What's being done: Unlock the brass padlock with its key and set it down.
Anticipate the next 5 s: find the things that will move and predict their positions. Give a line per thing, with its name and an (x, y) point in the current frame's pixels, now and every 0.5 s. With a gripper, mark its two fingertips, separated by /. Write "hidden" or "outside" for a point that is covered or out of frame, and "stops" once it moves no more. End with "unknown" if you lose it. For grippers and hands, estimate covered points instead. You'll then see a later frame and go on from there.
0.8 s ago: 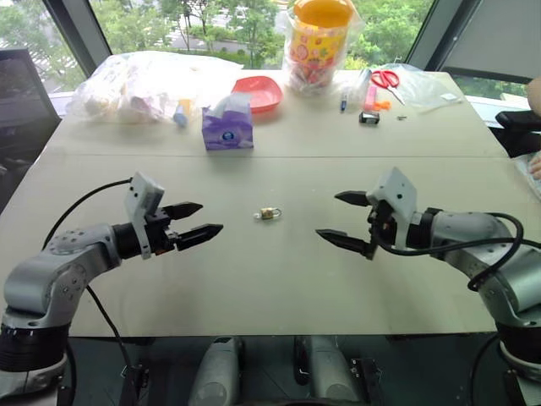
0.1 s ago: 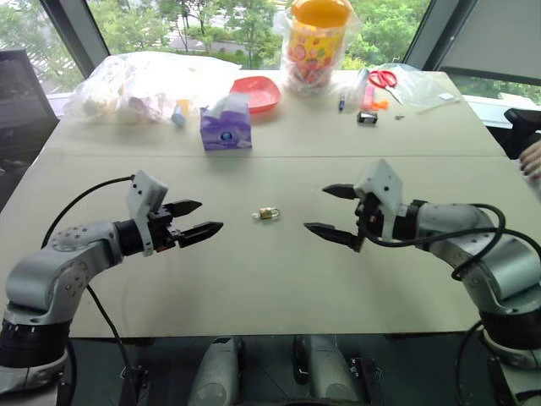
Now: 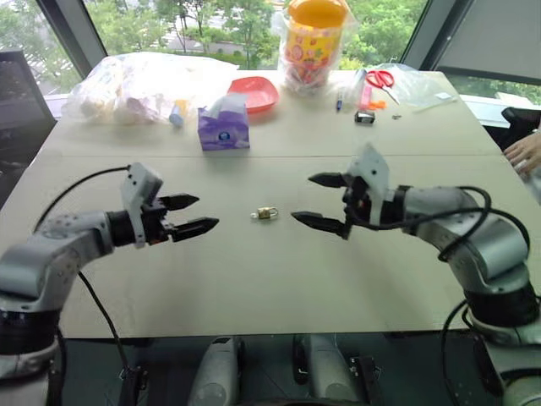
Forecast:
brass padlock with key: (265, 213) (264, 213) (265, 207) (270, 184) (273, 168) (273, 168) (276, 178) (271, 173) (267, 171) (263, 170) (262, 171)
left gripper: (200, 199)/(220, 220) (199, 209)/(215, 236) (201, 209)/(215, 237) (217, 180)/(230, 199) (247, 159)/(253, 169) (260, 162)/(263, 166) (265, 174)/(265, 177) (258, 166)/(262, 172) (261, 164)/(265, 170) (269, 168)/(271, 172) (265, 170)/(267, 174)
right gripper: (307, 178)/(290, 214) (279, 192)/(271, 225) (263, 197)/(261, 220) (268, 177)/(267, 188) (270, 160)/(269, 174) (270, 159)/(268, 174) (273, 169)/(270, 184) (268, 164)/(266, 179) (263, 161)/(263, 177) (267, 154)/(265, 183) (286, 133)/(270, 177)

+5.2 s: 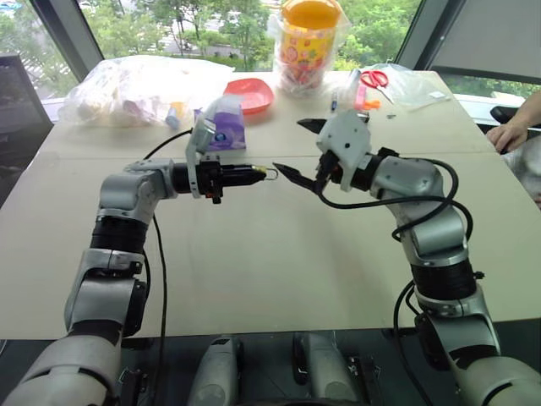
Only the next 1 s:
right gripper: (297, 122)/(272, 163) (289, 136)/(269, 175) (329, 178)/(314, 214)

